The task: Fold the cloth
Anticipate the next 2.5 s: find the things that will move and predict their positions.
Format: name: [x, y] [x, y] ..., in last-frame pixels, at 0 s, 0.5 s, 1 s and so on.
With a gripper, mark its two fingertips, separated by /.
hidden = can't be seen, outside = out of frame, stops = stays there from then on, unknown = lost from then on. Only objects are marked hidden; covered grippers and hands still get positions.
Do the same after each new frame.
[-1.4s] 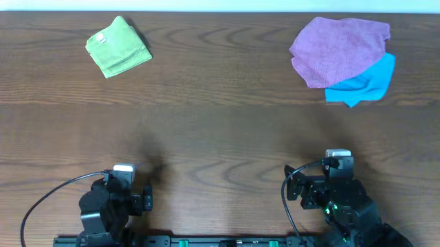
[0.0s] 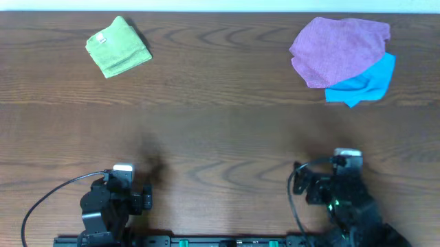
robot's right gripper: [298, 160]/[334, 165] [313, 161]/[348, 167] [313, 166]/[349, 169] stops

